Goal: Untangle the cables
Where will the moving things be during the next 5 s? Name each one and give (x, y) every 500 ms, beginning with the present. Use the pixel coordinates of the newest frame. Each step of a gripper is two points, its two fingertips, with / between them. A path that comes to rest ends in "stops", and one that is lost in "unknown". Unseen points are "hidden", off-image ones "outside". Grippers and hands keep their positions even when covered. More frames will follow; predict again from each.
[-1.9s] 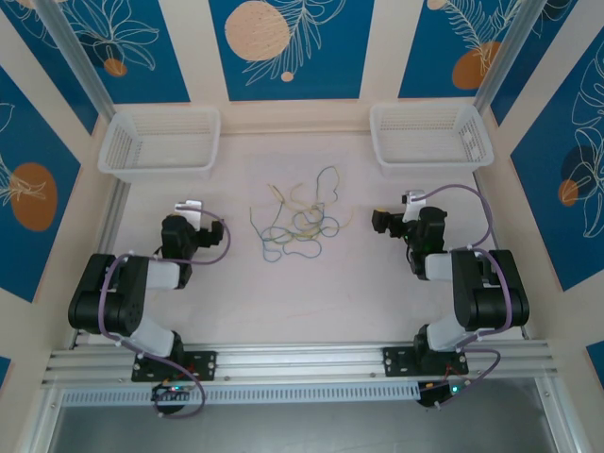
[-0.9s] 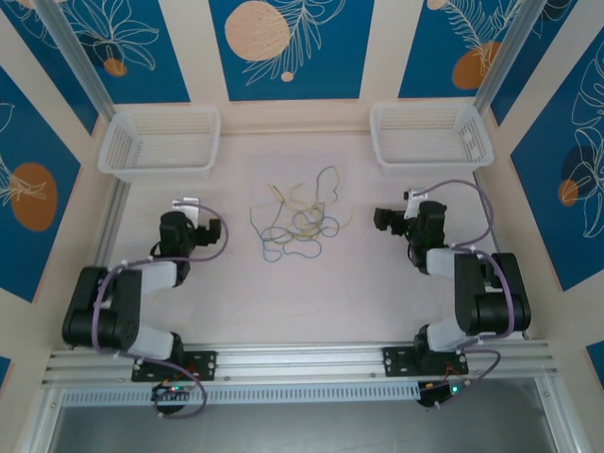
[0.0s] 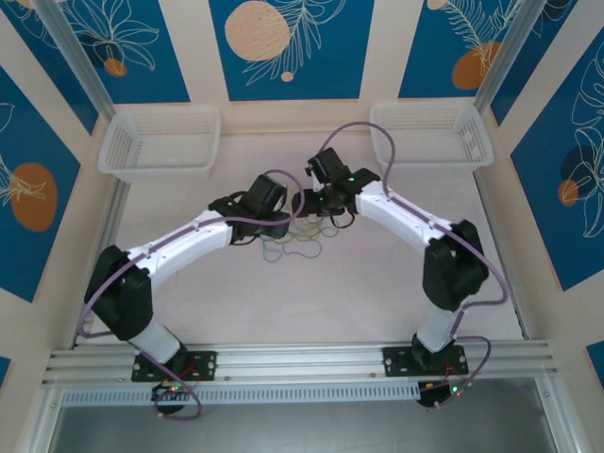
yellow-green cable: (291, 226) (291, 226) (291, 226) (291, 226) (291, 226) (291, 226) (293, 230) (297, 239) (304, 243) stops
blue cable: (313, 220) (313, 220) (313, 220) (313, 220) (313, 220) (313, 220) (313, 224) (311, 233) (311, 230) (306, 212) (304, 208)
blue cable: (286, 243) (286, 243) (286, 243) (286, 243) (286, 243) (287, 243) (287, 247) (287, 255) stops
yellow cable: (311, 214) (311, 214) (311, 214) (311, 214) (311, 214) (311, 214) (312, 217) (312, 225) (320, 235) (317, 231) (315, 230)
yellow-green cable: (312, 203) (312, 203) (312, 203) (312, 203) (312, 203) (311, 204) (310, 207) (308, 214) (313, 221) stops
robot's left gripper: (267, 219)/(282, 223) (259, 227)/(275, 230) (257, 221)/(273, 224) (255, 222)/(272, 225) (244, 220)/(263, 221) (241, 224)/(261, 224) (242, 224)/(262, 224) (244, 225)/(264, 225) (246, 225)/(266, 225) (263, 225)/(285, 229) (298, 213)/(318, 223)
robot's right gripper: (299, 210)/(320, 207) (302, 217)/(319, 215) (309, 225)/(310, 225) (306, 206)/(306, 206) (296, 224)/(309, 221) (299, 225)/(299, 225) (299, 208)/(299, 208) (299, 209)/(303, 208) (299, 211)/(299, 211) (294, 180)/(294, 180) (286, 180)/(286, 180)

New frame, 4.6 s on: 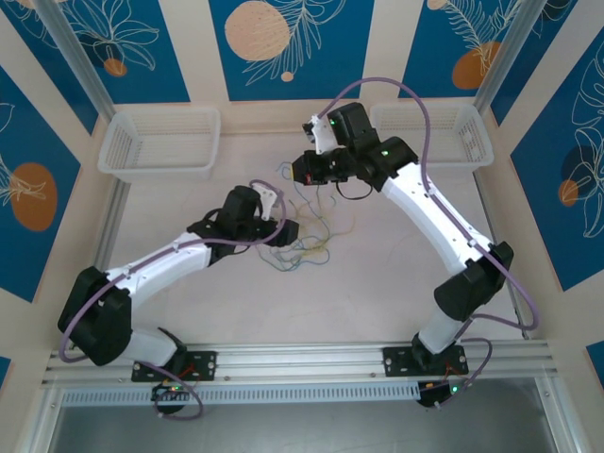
blue cable: (305, 208) (304, 208) (304, 209) (297, 216) (292, 218) (289, 217) (282, 217) (274, 214) (272, 212) (263, 202) (265, 200)
blue cable: (291, 256) (291, 256) (291, 256) (291, 254) (291, 254) (290, 254) (288, 253) (289, 251) (290, 250) (263, 253) (263, 256)
yellow cable: (316, 230) (315, 230) (314, 229) (317, 231) (316, 232) (312, 232) (303, 230) (304, 227) (302, 225) (286, 225) (286, 228)
yellow-green cable: (314, 220) (314, 220) (314, 220) (317, 219) (316, 217) (310, 214) (297, 211) (298, 211) (298, 211) (282, 211) (283, 212)
robot's left gripper: (274, 222)/(296, 229) (299, 213)/(317, 222) (312, 203)/(312, 203) (304, 209)/(304, 209) (298, 210)/(298, 210) (293, 211)/(293, 211) (288, 209)/(288, 209) (266, 203)/(289, 208) (278, 209)/(281, 210) (287, 190)/(287, 191) (292, 194)/(292, 194)
robot's right gripper: (292, 175)/(292, 175) (283, 183)/(283, 183) (283, 179)/(283, 179) (354, 180)/(374, 192) (338, 236)/(352, 249) (321, 242)/(329, 250) (321, 236)/(321, 236) (329, 210)/(329, 210) (326, 201)/(326, 201) (323, 196)/(323, 196) (330, 204)/(330, 204)

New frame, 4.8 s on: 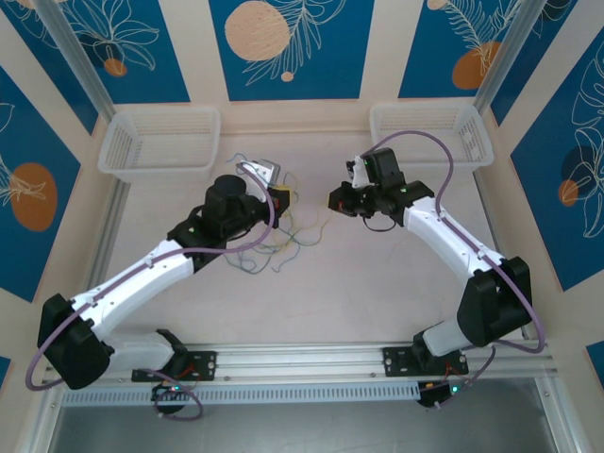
yellow-green cable: (293, 240) (316, 249) (338, 257) (394, 182) (437, 107) (429, 128) (428, 137) (427, 150) stops
blue cable: (263, 198) (268, 202) (272, 207) (272, 207) (272, 206) (274, 204) (276, 203) (276, 203) (277, 198) (278, 185) (290, 176)
yellow cable: (283, 227) (289, 230) (295, 232) (295, 232) (295, 232) (295, 232) (295, 232) (295, 232) (295, 232) (286, 226) (297, 227)
yellow-green cable: (281, 211) (287, 214) (293, 216) (293, 216) (293, 216) (293, 216) (293, 216) (293, 216) (293, 216) (286, 212) (297, 216)
robot's left gripper: (290, 191)/(290, 191) (292, 200)/(292, 200) (291, 200)/(291, 200) (290, 200)/(290, 200) (292, 199)/(292, 199) (297, 198)/(297, 198) (300, 196)/(300, 196) (301, 197)/(301, 197) (304, 191)/(304, 191) (304, 176)/(304, 176) (306, 174)/(306, 174)
robot's right gripper: (329, 204)/(329, 204) (325, 213)/(325, 213) (374, 232)/(374, 232) (436, 173)/(436, 173) (472, 106)/(472, 106) (460, 115)/(460, 115) (448, 127)/(464, 139) (446, 115)/(467, 130) (356, 183)/(378, 184) (295, 252)/(309, 242) (297, 226)/(300, 225)

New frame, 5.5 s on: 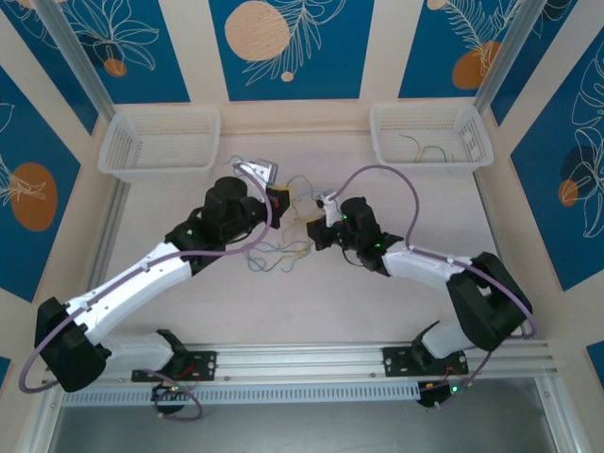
blue cable: (280, 185) (276, 191) (259, 186) (223, 162) (188, 138) (164, 148) (165, 150) (172, 150) (183, 150) (202, 150) (213, 150)
white plastic basket: (161, 143) (161, 143) (161, 143) (161, 143) (161, 143) (161, 143) (161, 143) (161, 143) (162, 143) (166, 144) (183, 148)
robot's left gripper: (289, 191)/(289, 191) (269, 197)/(269, 197) (255, 181)/(255, 181) (197, 109)/(197, 109) (161, 102)/(161, 102) (144, 133)/(170, 121) (136, 126)/(161, 117) (168, 140)/(183, 138) (167, 142)/(183, 141) (183, 141)/(209, 156) (186, 133)/(205, 142)
robot's right gripper: (307, 223)/(307, 223) (325, 218)/(326, 217) (318, 215)/(327, 210) (314, 218)/(329, 210) (326, 223)/(341, 214) stops

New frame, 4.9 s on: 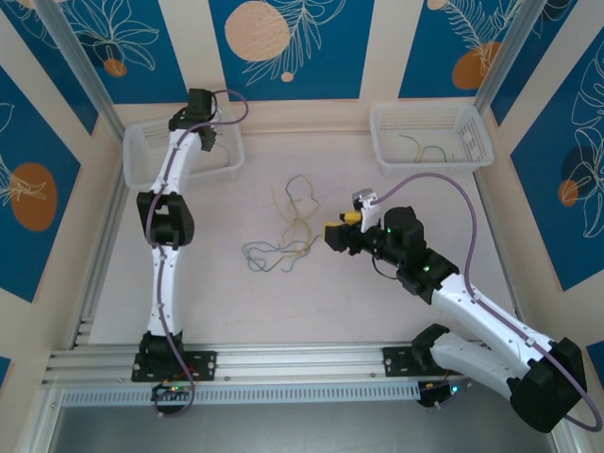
blue cable: (212, 153) (213, 141) (222, 140) (258, 186) (288, 226) (298, 235) (307, 223) (313, 188) (315, 200) (312, 227) (307, 249)
robot's left gripper: (191, 135)/(201, 140) (173, 126)/(192, 123) (192, 114)/(192, 114) (264, 157)/(265, 157) (278, 210)/(278, 210) (290, 220)/(290, 220) (284, 210)/(292, 228) (289, 222)/(292, 238) (283, 207)/(286, 235) (271, 195)/(283, 224) (281, 210)/(285, 241)
robot's right gripper: (324, 225)/(341, 216) (324, 226)/(340, 217) (320, 225)/(336, 217) (303, 224)/(319, 208) (305, 223)/(323, 195) (291, 227)/(291, 225) (301, 222)/(301, 222) (341, 176)/(341, 176) (328, 193)/(328, 193) (299, 242)/(299, 242) (294, 261)/(294, 261)

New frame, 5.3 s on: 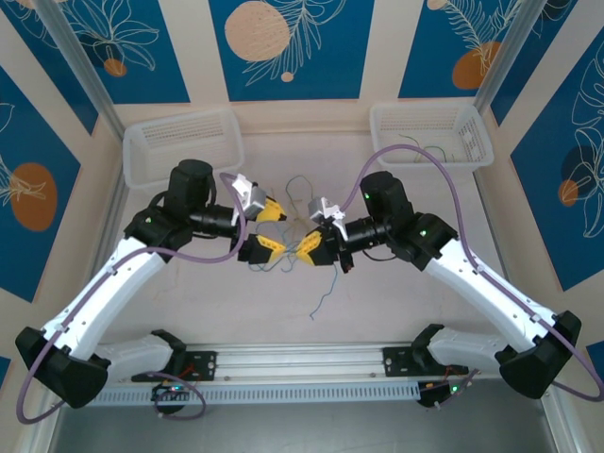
blue cable: (304, 260) (306, 259) (309, 255) (309, 252) (306, 251) (305, 254) (284, 230) (237, 182) (195, 153) (198, 155) (201, 156)
robot's left gripper: (286, 220)/(285, 249) (288, 235)/(288, 244) (288, 240)/(288, 242) (288, 228)/(288, 251) (288, 227)/(289, 245) (289, 236)/(289, 237) (289, 230)/(289, 230) (216, 159)/(216, 159) (187, 109)/(187, 109) (191, 116)/(191, 116) (178, 121)/(206, 136)
robot's right gripper: (298, 254)/(298, 254) (300, 241)/(300, 241) (305, 234)/(305, 234) (303, 234)/(303, 234) (301, 234)/(301, 234) (301, 235)/(301, 235) (301, 238)/(303, 227) (314, 231)/(334, 201) (317, 231)/(339, 203) (321, 232)/(343, 203) (329, 230)/(353, 203)

